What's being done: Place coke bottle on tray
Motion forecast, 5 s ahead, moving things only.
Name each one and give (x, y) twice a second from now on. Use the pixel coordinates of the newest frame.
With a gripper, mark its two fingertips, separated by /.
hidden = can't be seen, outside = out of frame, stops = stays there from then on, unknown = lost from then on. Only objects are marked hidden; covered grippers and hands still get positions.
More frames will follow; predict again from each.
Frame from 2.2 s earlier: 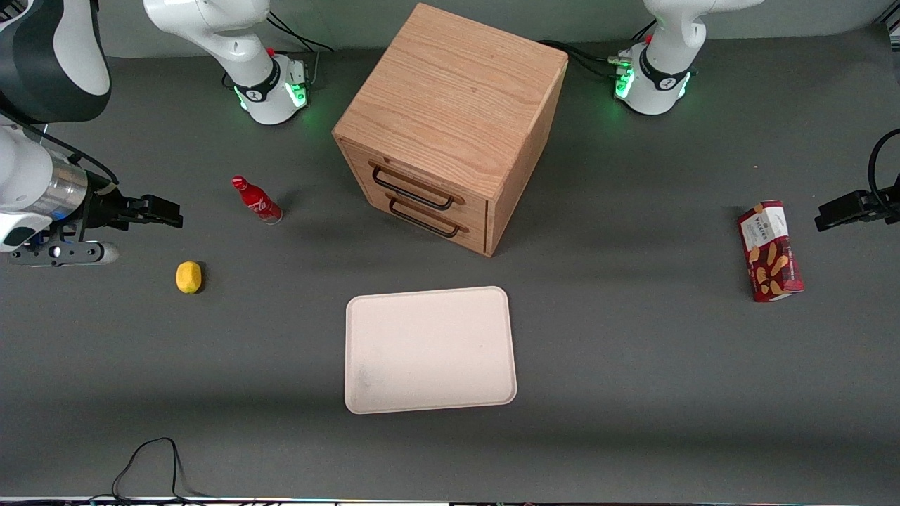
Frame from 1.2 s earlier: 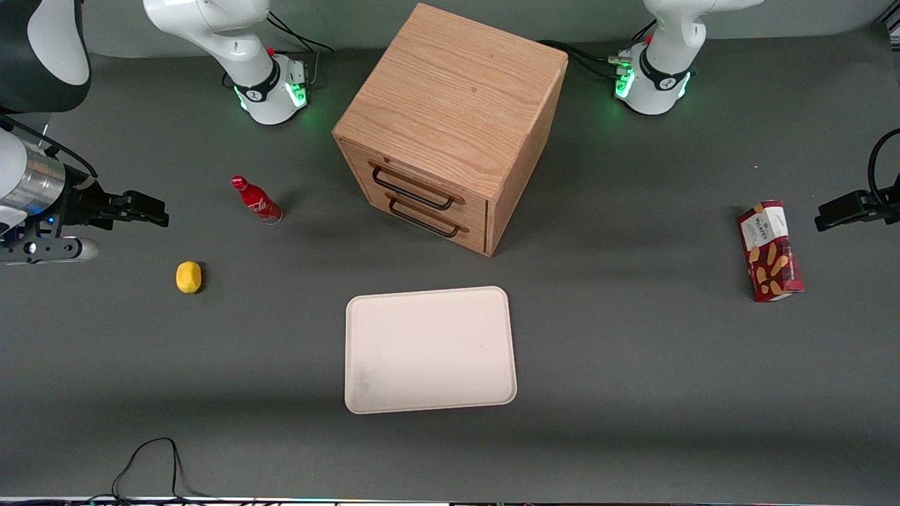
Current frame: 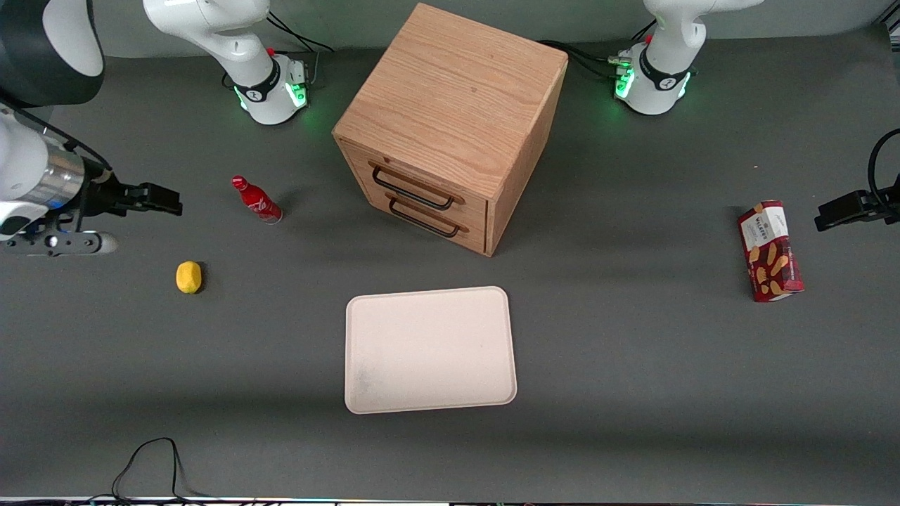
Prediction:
red coke bottle: (259, 201) (259, 201) (259, 201) (259, 201) (259, 201) (259, 201) (259, 201) (260, 201) (262, 201) (263, 201) (239, 199)
gripper: (129, 209)/(180, 208) (144, 171)/(195, 169) (153, 132)/(201, 129) (167, 126)/(212, 120) (185, 148)/(227, 143) (206, 177)/(246, 172) (220, 189)/(257, 184) (226, 189)/(262, 183) (238, 189)/(257, 186) (241, 189)/(253, 187) (234, 190)/(246, 187)

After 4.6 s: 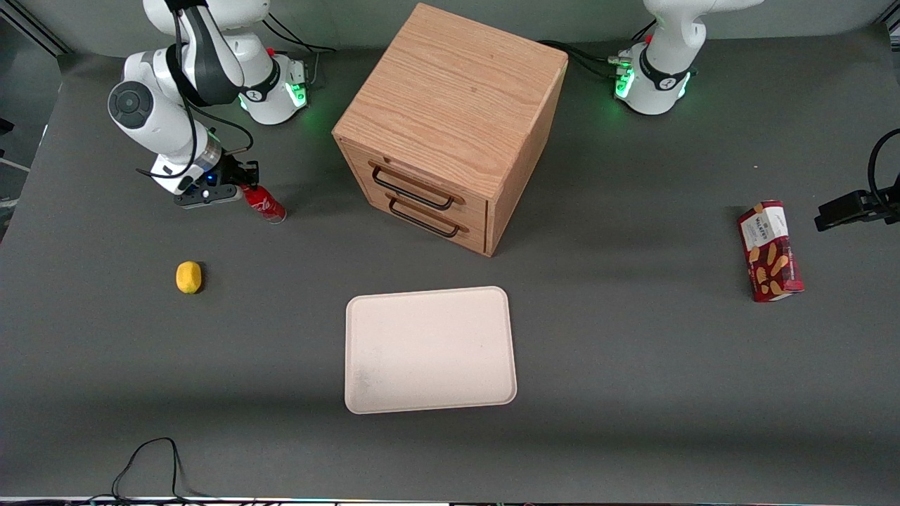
red coke bottle: (263, 201) (234, 198) (205, 196) (205, 223) (240, 250) (292, 281) (330, 327) (349, 361) (355, 376) (354, 384) (353, 387)
gripper: (241, 189)/(253, 187) (228, 189)/(241, 187) (174, 178)/(189, 176) (157, 212)/(175, 209) (208, 240)/(226, 240) (266, 266)/(283, 267) (313, 322)/(328, 324) (331, 352)/(345, 354) (336, 363)/(350, 365) (334, 367)/(351, 370) (322, 365)/(364, 372)

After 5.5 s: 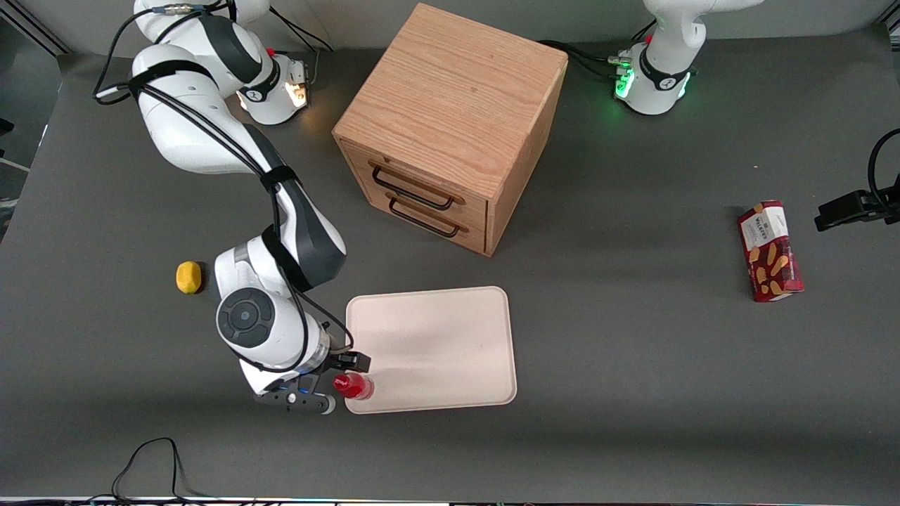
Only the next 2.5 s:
gripper: (314, 359)/(357, 366) (252, 332)/(294, 342) (165, 283)/(210, 288) (139, 237)/(183, 242) (165, 223)/(212, 227) (165, 213)/(213, 212)

